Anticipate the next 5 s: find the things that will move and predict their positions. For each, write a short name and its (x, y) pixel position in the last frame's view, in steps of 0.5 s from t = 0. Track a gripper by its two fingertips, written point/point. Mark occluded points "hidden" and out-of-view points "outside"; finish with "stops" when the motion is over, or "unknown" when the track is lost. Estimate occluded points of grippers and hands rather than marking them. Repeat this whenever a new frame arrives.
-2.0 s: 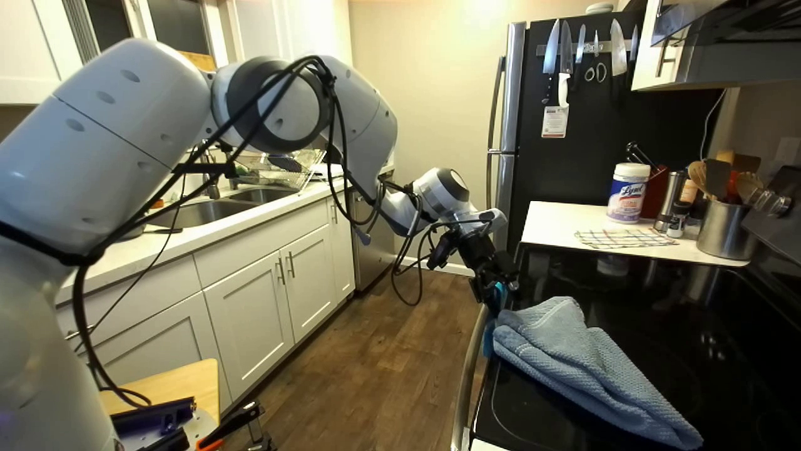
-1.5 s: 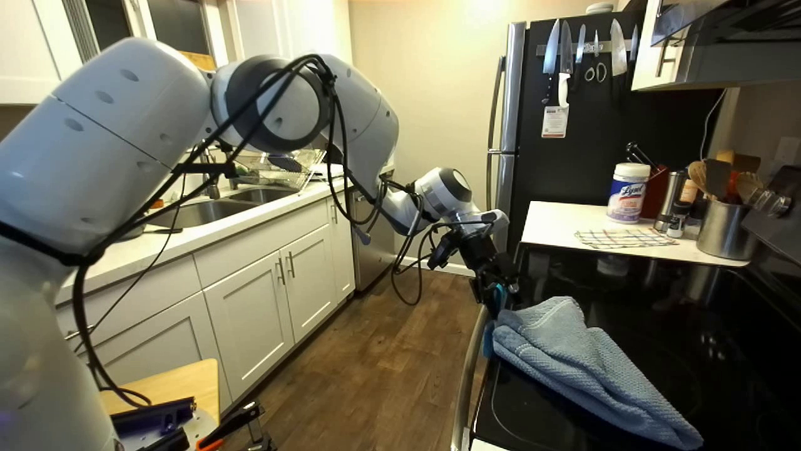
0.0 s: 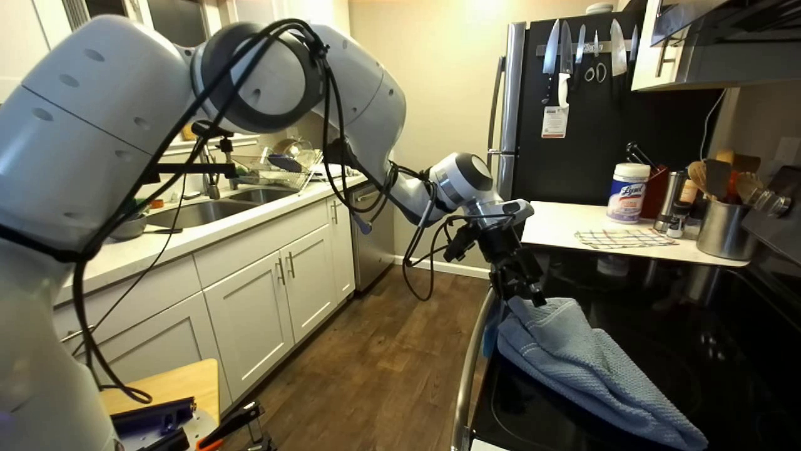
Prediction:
gripper: (541, 306)/(520, 316) (539, 303)/(527, 309) (531, 310)/(529, 310) (522, 314)/(515, 317) (519, 311)/(501, 318) (520, 308)/(499, 316) (522, 314)/(500, 319) (530, 317)/(508, 322) (530, 320)/(507, 325) (532, 314)/(508, 319) (532, 312)/(508, 318)

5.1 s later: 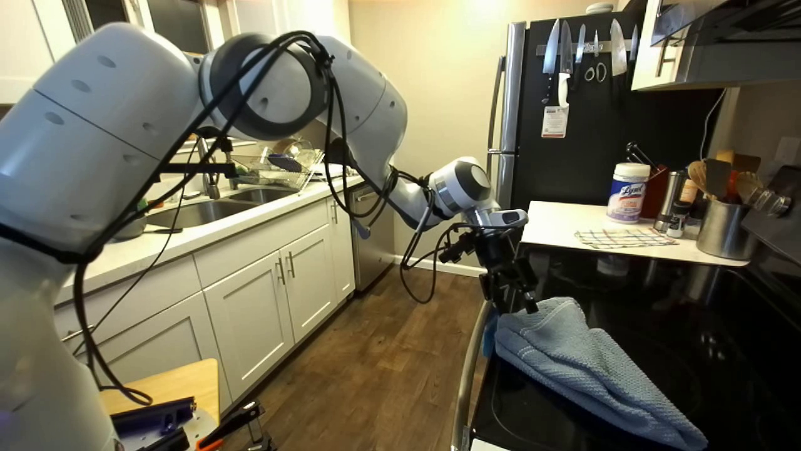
gripper: (533, 313)/(508, 318) (537, 313)/(509, 319) (538, 317)/(509, 321) (541, 321)/(512, 324) (546, 324)/(516, 327) (555, 326)/(524, 329) (561, 314)/(531, 318) (562, 308)/(534, 312) (554, 313)/(541, 315) (529, 319)/(527, 319) (525, 314)/(523, 314)

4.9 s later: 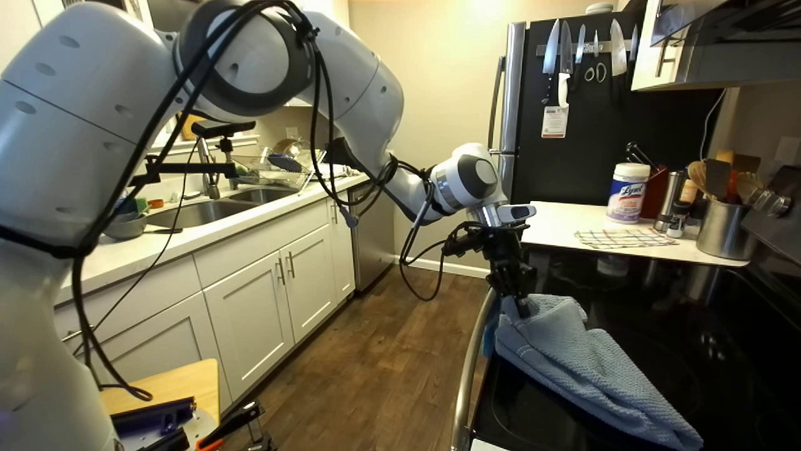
grey-blue dish towel: (584, 367) (576, 347) (559, 301) (524, 230) (488, 212) (478, 208) (486, 200) (493, 187) (497, 176) (500, 172) (514, 189)
gripper: (526, 317)/(524, 317) (531, 263)/(528, 263) (526, 160)/(524, 162) (515, 74)/(513, 76) (506, 21)/(504, 24) (502, 11)/(501, 14) (512, 13)/(510, 15) outside outside outside outside

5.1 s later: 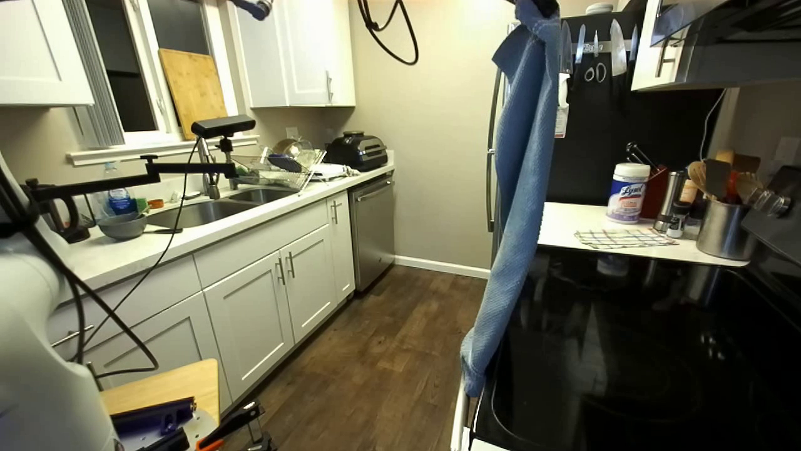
grey-blue dish towel: (518, 195) (531, 210) (534, 188) (535, 191) (532, 201) (539, 209) (535, 213) (532, 217) (525, 229) (512, 253) (504, 265)
gripper: (553, 12)/(551, 14) (571, 37)/(569, 39) outside (580, 5)/(578, 6) (566, 41)/(564, 42) (585, 42)/(583, 43) (589, 18)/(586, 19) (579, 48)/(577, 48) (558, 89)/(556, 90) (542, 134)/(540, 134) (525, 143)/(523, 143)

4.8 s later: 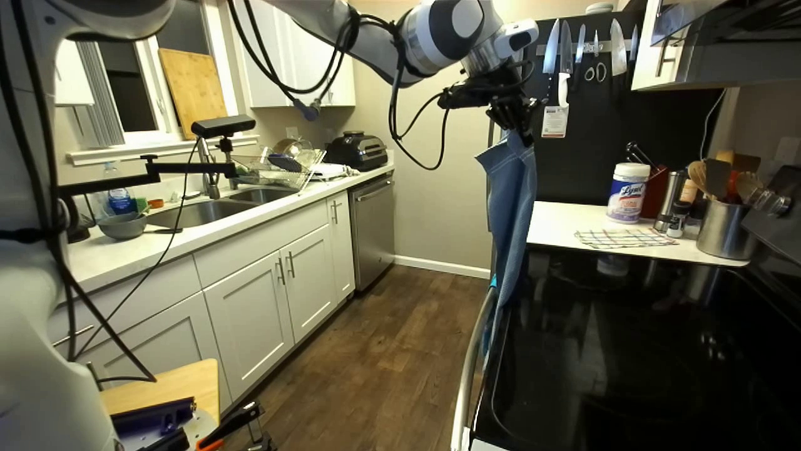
grey-blue dish towel: (506, 266) (501, 265) (482, 283) (470, 298) (458, 312) (448, 326) (448, 339) (449, 352) (458, 359) (466, 366) (473, 368)
gripper: (529, 144)/(527, 144) (520, 145)/(518, 145) (477, 172)/(475, 171) (415, 203)/(413, 203) (381, 242)/(379, 242) (350, 268)/(349, 268) (354, 283)/(353, 283) (379, 292)/(377, 292) (381, 294)/(373, 293) (398, 289)/(380, 287) (400, 284)/(383, 278)

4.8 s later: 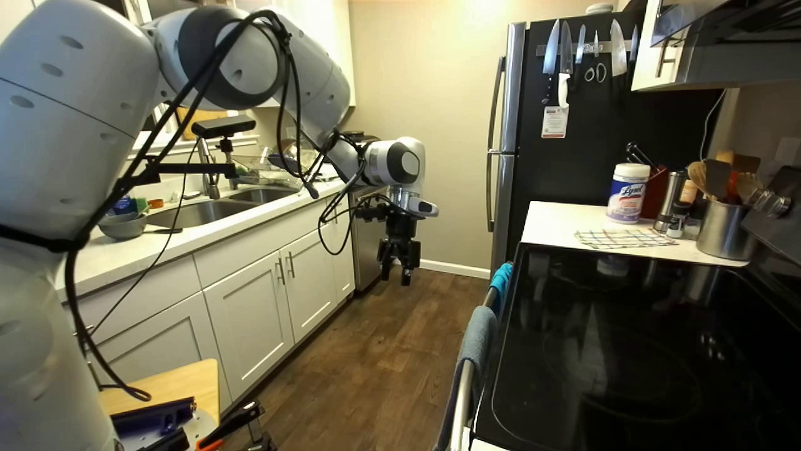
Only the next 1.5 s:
gripper: (405, 285)/(386, 281) (393, 278)/(379, 272) (400, 261)/(391, 256) (410, 252)/(404, 246)

